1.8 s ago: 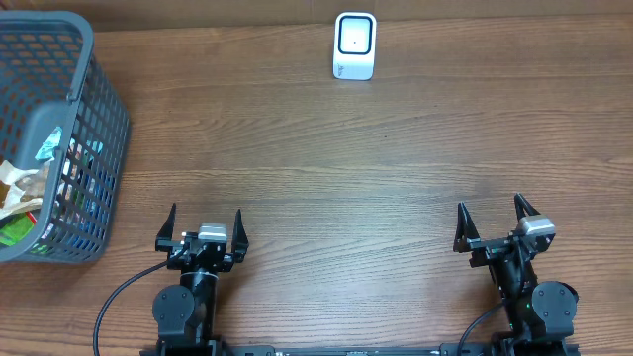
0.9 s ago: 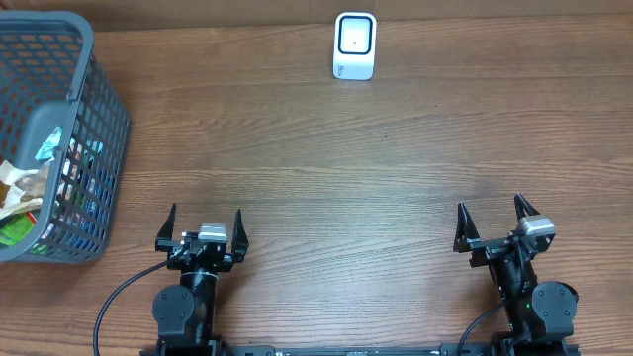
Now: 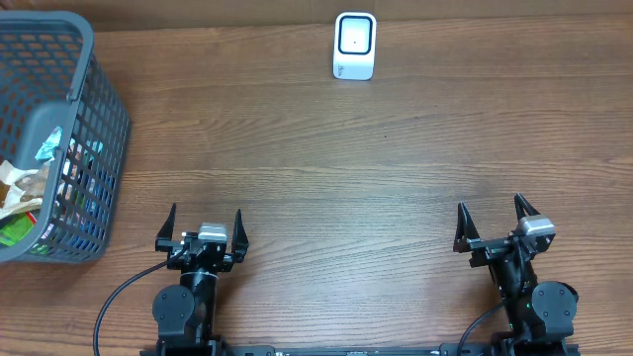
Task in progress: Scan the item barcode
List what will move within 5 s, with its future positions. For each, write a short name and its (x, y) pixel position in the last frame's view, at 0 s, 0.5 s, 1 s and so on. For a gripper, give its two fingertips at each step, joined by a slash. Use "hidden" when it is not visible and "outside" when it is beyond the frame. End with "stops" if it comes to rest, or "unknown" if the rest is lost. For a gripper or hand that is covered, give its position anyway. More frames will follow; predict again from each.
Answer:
small teal packet: (55, 146) (55, 146) (55, 146) (55, 146) (55, 146) (55, 146) hidden (55, 146) (61, 145) (67, 143) (70, 142)
robot's left gripper: (179, 205)/(234, 211) (179, 205)/(234, 211) (180, 205)/(235, 211) (178, 194)/(236, 204) (175, 141)/(236, 163) (201, 62)/(253, 86) (77, 26)/(143, 11) outside (35, 181)/(59, 145) (53, 186)/(57, 180) (47, 174)/(47, 174)
robot's right gripper: (461, 203)/(513, 195) (461, 203)/(514, 195) (464, 202)/(517, 195) (461, 200)/(516, 187) (459, 174)/(516, 153) (435, 128)/(482, 114) (425, 127)/(468, 114) (425, 136)/(467, 124) stops

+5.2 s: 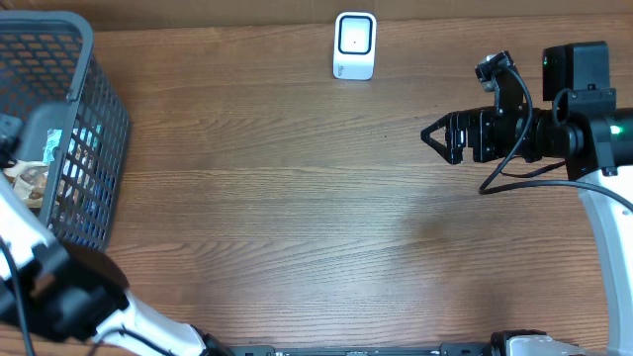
beige and clear snack pouch: (30, 185) (30, 185) hidden hidden (49, 96) (206, 149) (236, 170) (234, 182) stops
robot's left gripper: (7, 151)/(7, 150) (17, 196)/(41, 151) (54, 198)/(63, 181) (41, 164)/(42, 163) (56, 84)/(58, 83) (228, 161)/(229, 161) (229, 152)/(264, 147) (6, 81)/(65, 42) outside/(21, 77) (49, 152)/(71, 117) (70, 143)/(70, 143)

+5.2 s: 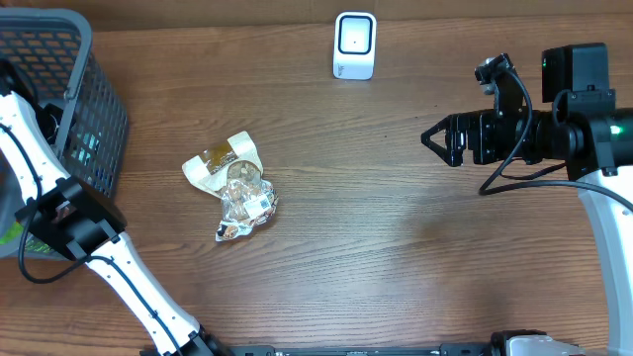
small teal packet: (69, 145) (69, 145) (69, 145) (69, 145) (69, 145) (69, 145) (69, 147) (67, 151) (90, 123) (147, 60) (267, 122)
robot's left gripper: (73, 147)/(73, 147) outside (29, 146)/(53, 108) (66, 165)/(79, 140) (68, 159)/(76, 146) (61, 170)/(84, 134) (70, 171)/(91, 137) (78, 158)/(79, 157) (52, 121)/(53, 119) (100, 55)/(102, 53) (279, 141)/(281, 141)

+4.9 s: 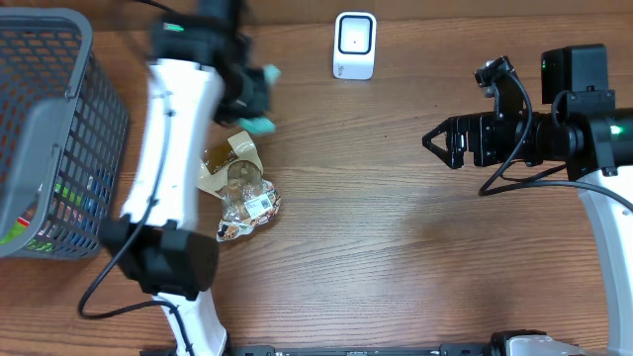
small teal packet: (259, 101) (288, 179) (290, 196) stops
robot's left gripper: (253, 113)/(255, 113) (287, 190)/(288, 189) (275, 215)/(298, 210) (260, 166)/(305, 158) (236, 112)/(289, 102) (139, 96)/(188, 67) (108, 69)/(154, 35) (87, 75)/(134, 39) (9, 110)/(48, 62) (7, 184)/(30, 145) (44, 212)/(66, 183)

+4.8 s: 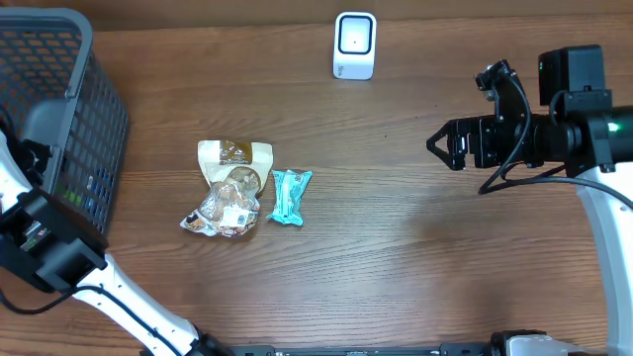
green and clear snack bag: (36, 222) (36, 222) (32, 203) (14, 111) (164, 108) (250, 181) (262, 199) stops
long blue packet: (81, 202) (81, 202) (81, 202) (81, 202) (81, 202) (81, 202) (81, 202) (81, 202) (81, 202) (75, 197) (47, 171)
robot's left gripper: (39, 206)/(60, 175) (56, 228)/(76, 199) (63, 207)/(63, 207) outside (183, 88)/(183, 88) (250, 188)/(286, 185) (146, 106)/(202, 84) outside/(7, 136) (28, 213)/(55, 168) (73, 206)/(88, 186) (81, 193)/(81, 193)

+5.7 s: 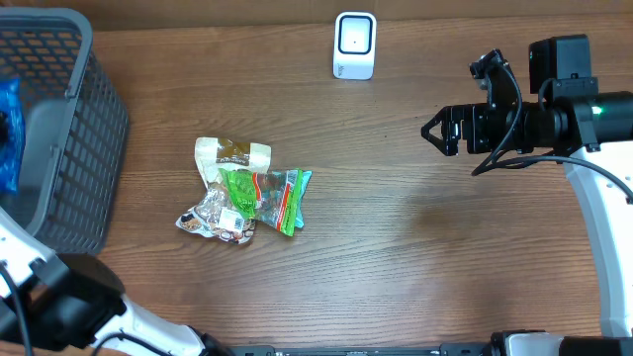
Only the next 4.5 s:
long blue packet: (8, 135) (148, 155) (289, 175) (346, 183) (346, 183) (345, 183) (352, 185) (364, 188) (385, 181) (388, 180)
robot's left gripper: (1, 123)/(1, 122) (161, 85)/(161, 85) (323, 152)/(323, 152) (343, 167)/(343, 167) (271, 62)/(292, 61) (265, 58)/(287, 61) (215, 41)/(267, 46) stops
robot's right gripper: (423, 133)/(465, 128) (423, 133)/(465, 128) (422, 132)/(464, 130) (424, 119)/(465, 127) (372, 136)/(411, 153) (352, 170)/(385, 180) (334, 188)/(357, 193) (347, 200)/(349, 201) (382, 182)/(411, 173) (391, 171)/(418, 176)

